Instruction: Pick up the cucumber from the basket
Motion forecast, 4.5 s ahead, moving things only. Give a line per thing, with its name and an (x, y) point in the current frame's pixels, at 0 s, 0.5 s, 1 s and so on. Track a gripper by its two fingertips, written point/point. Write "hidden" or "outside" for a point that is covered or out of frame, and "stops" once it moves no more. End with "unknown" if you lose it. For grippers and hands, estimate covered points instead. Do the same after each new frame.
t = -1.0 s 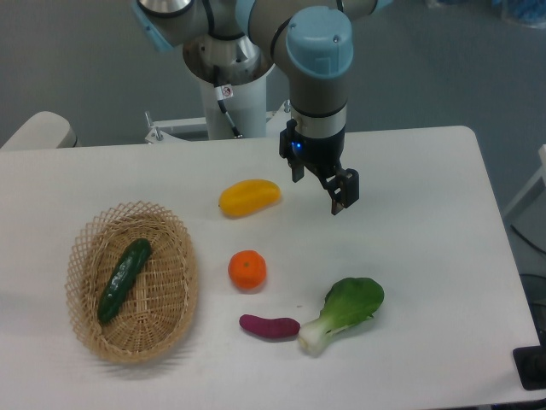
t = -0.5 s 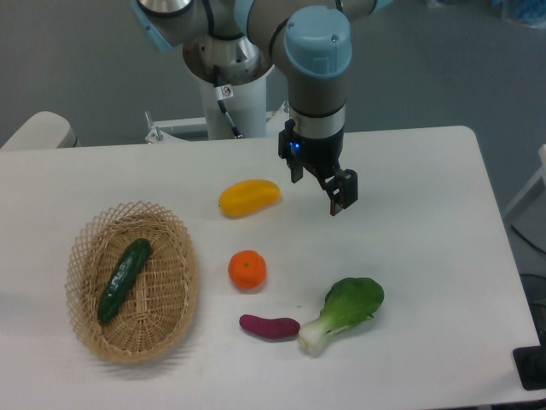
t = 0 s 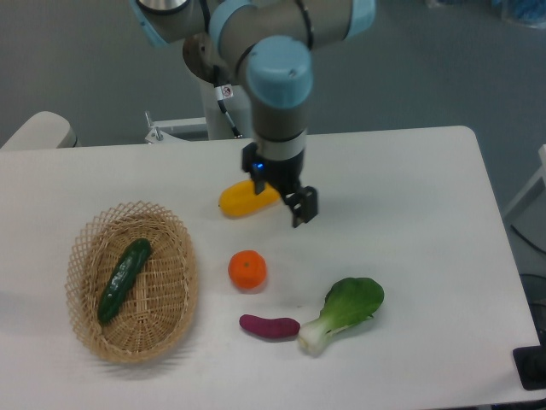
green cucumber: (123, 280) (123, 280) (123, 280) (123, 280) (123, 280) (122, 281) (135, 283) (180, 288) (250, 271) (320, 241)
gripper: (298, 222)/(262, 192) (226, 238)/(183, 218) (169, 250)/(124, 237) (146, 265)/(106, 248) (143, 275)/(103, 258) (136, 276)/(111, 265) (125, 275)/(119, 272) (145, 292)/(138, 289) (276, 256)/(269, 252) (359, 223)/(353, 218)

